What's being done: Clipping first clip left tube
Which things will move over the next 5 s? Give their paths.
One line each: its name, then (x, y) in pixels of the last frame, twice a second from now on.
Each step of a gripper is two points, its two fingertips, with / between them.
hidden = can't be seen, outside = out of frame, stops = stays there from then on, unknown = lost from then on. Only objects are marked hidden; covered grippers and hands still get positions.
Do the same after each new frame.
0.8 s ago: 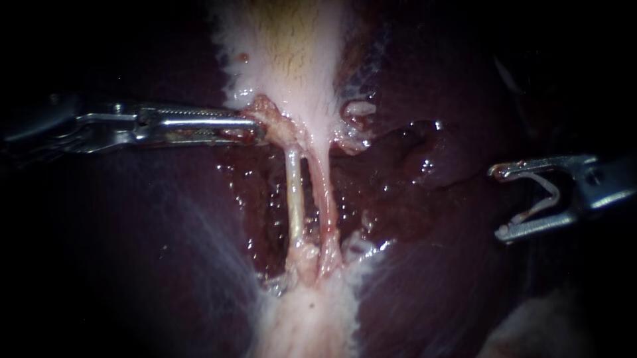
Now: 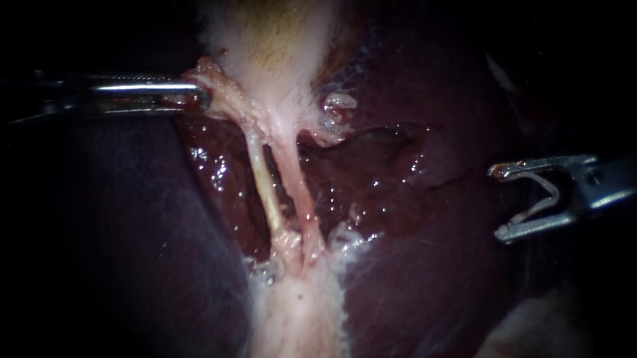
white surgical clip: (530, 199) (486, 202) (404, 215) (345, 223) (318, 227) (314, 223) (303, 220) (288, 230) (280, 258) (276, 275) (273, 280)
right gripper: (490, 172)/(497, 236) (445, 172)/(449, 238) (366, 188)/(366, 252) (312, 199)/(310, 260) (288, 204)/(286, 262) (286, 202)/(285, 256) (277, 199)/(275, 253) (260, 211)/(259, 265) (246, 240)/(251, 293) (240, 259)/(248, 311) (236, 265)/(246, 317)

